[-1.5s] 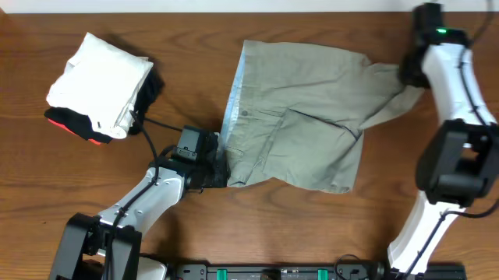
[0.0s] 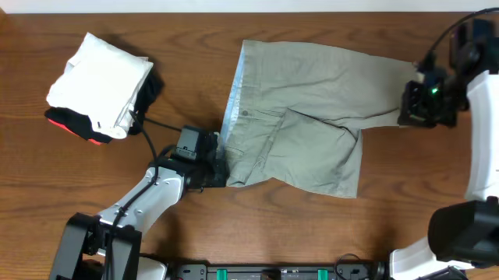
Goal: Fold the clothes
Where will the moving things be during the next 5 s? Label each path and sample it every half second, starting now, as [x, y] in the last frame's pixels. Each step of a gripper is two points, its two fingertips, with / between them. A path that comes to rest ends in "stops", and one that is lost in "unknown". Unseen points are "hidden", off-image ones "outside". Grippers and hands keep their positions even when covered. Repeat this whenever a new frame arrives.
khaki shorts: [311, 111] [312, 111] [313, 111] [319, 115] [331, 123] [342, 134] stops
robot's left gripper: [217, 173]/[228, 174] [217, 174]/[228, 174] [216, 174]/[229, 175] [216, 175]/[230, 175] [216, 175]/[230, 175] [216, 175]/[230, 175] [216, 173]/[230, 174] [213, 171]/[235, 172] [211, 170]/[235, 171] [215, 148]/[240, 150] [228, 116]/[248, 120]
robot's right gripper: [395, 124]/[395, 124] [345, 164]/[354, 166] [343, 183]/[357, 187] [357, 192]/[357, 192] [416, 182]/[416, 182] [444, 138]/[455, 144] [427, 163]/[427, 163] [403, 197]/[403, 197] [422, 198]/[422, 198] [438, 171]/[440, 173] [423, 132]/[456, 155]

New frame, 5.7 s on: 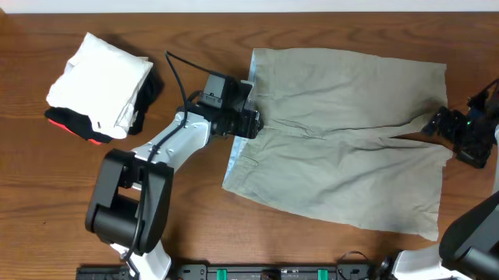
robot's left gripper: [244, 119]/[263, 124] [245, 121]/[262, 126] [248, 122]/[265, 128] [254, 124]/[270, 129] [257, 126]/[272, 131] [262, 127]/[267, 129] [261, 129]/[267, 131] [259, 130]/[267, 133] [258, 133]/[259, 133] [260, 125]/[260, 125] [241, 120]/[245, 121]

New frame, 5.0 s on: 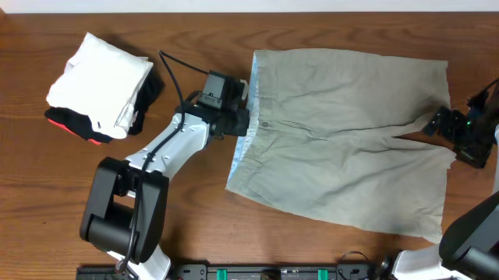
khaki shorts: [345, 138] [345, 138] [345, 138] [345, 138] [345, 138] [343, 138] [339, 138] [326, 138] [314, 138] stops
robot's left gripper: [241, 120]/[245, 121] [248, 127]/[264, 130] [252, 132]/[268, 136] [257, 133]/[269, 136] [260, 135]/[270, 137] [265, 136]/[266, 136] [254, 128]/[255, 128] [235, 130]/[236, 130] [213, 122]/[242, 120] [197, 114]/[231, 110] [189, 119]/[226, 114]
robot's right gripper: [423, 131]/[456, 155] [423, 131]/[456, 155] [423, 131]/[456, 155] [423, 131]/[456, 155] [423, 131]/[456, 155] [423, 131]/[456, 155] [423, 131]/[456, 155] [422, 131]/[456, 155] [422, 131]/[456, 155] [422, 131]/[456, 155] [417, 116]/[439, 135]

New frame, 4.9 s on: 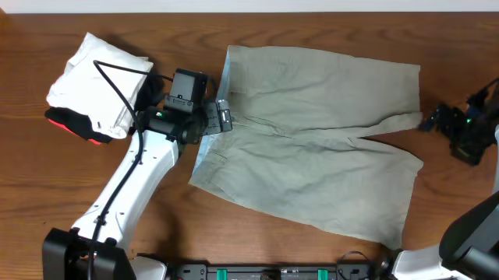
robot's right gripper: [418, 123]/[448, 148] [413, 85]/[413, 85] [400, 105]/[400, 105] [409, 133]/[409, 133] [410, 145]/[410, 145] [420, 137]/[420, 137] [395, 167]/[395, 167] [398, 160]/[398, 160] [404, 139]/[404, 139] [414, 110]/[414, 110] [423, 118]/[423, 118]

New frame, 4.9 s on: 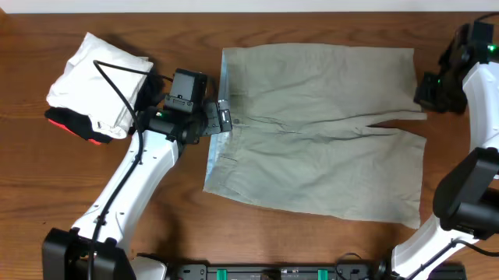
robot's left gripper: [189, 119]/[226, 114] [189, 119]/[226, 114] [189, 119]/[226, 114] [189, 119]/[226, 114] [189, 119]/[226, 114] [189, 119]/[226, 114] [188, 120]/[225, 115] [179, 165]/[214, 155] [189, 193]/[217, 179] [198, 195]/[221, 182] [205, 192]/[217, 184]
robot's right gripper: [424, 109]/[424, 109] [430, 138]/[431, 138] [402, 185]/[424, 204] [405, 208]/[417, 231] [408, 215]/[416, 229] [413, 221]/[413, 221] stops

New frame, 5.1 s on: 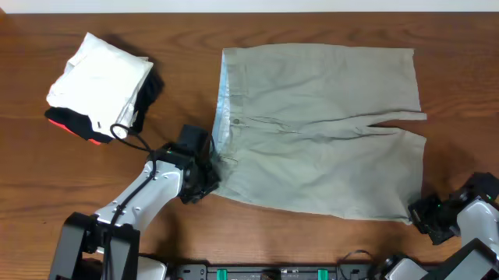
khaki shorts: [318, 131] [318, 130] [317, 127] [310, 129] [311, 129] [310, 112] [308, 99] [308, 93] [306, 92] [303, 92] [301, 91]
robot's left gripper: [208, 190]/[215, 186] [211, 187]/[212, 186] [211, 175]/[211, 175] [208, 185]/[209, 185] [218, 191]/[219, 190] [210, 138]/[211, 138] [203, 108]/[203, 107] [204, 80]/[205, 80] [195, 69]/[196, 69] [200, 62]/[200, 62] [191, 66]/[210, 62]
robot's right gripper: [414, 220]/[414, 220] [413, 219]/[413, 219] [417, 191]/[417, 191] [423, 186]/[423, 186] [437, 171]/[437, 171] [439, 131]/[439, 131] [444, 90]/[444, 90] [431, 70]/[431, 70] [423, 53]/[423, 53] [397, 55]/[397, 55] [371, 54]/[399, 67]

